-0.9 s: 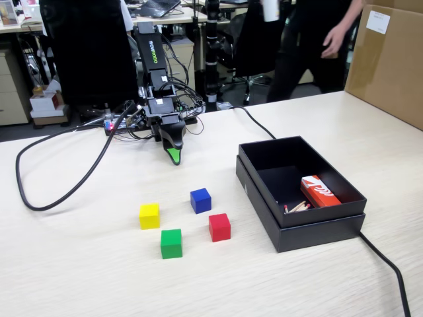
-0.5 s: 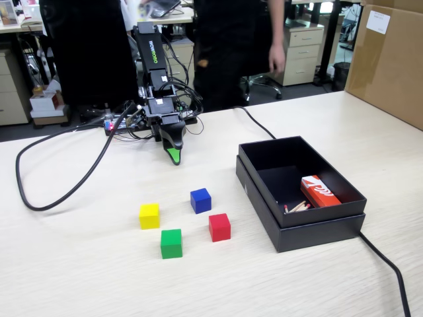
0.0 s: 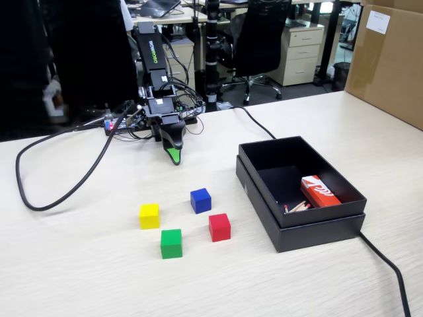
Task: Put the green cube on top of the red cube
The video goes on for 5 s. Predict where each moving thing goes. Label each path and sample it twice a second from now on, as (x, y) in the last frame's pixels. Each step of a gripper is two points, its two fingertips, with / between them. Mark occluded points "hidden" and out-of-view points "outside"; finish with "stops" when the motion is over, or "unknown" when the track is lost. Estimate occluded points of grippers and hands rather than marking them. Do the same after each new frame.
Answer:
black robot gripper: (177, 164)/(179, 148) (177, 164)/(179, 148) (177, 164)/(179, 148) (177, 164)/(179, 148) (179, 155)/(181, 149) (174, 187)/(170, 190) (171, 217)/(164, 227) (173, 232)/(174, 245) (173, 237)/(176, 250) (172, 238)/(175, 247) (174, 238)/(177, 246)

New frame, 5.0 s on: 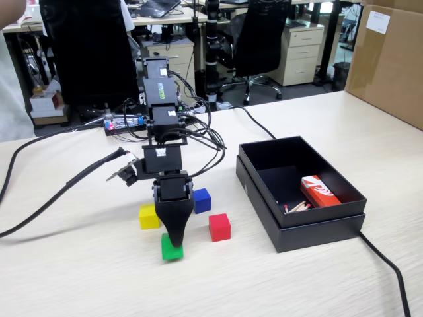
green cube: (172, 246) (201, 186) (210, 197) (217, 204) (218, 208) (219, 211) (221, 215) stops
black robot gripper: (174, 238)/(177, 246) (202, 180)/(206, 184) (212, 190)/(216, 195) (218, 197)/(222, 204) (219, 200)/(223, 207) (221, 203)/(225, 211) (222, 205)/(230, 211) (214, 191)/(222, 194) (191, 154)/(195, 150) (184, 161)/(187, 149) (181, 164)/(184, 148)

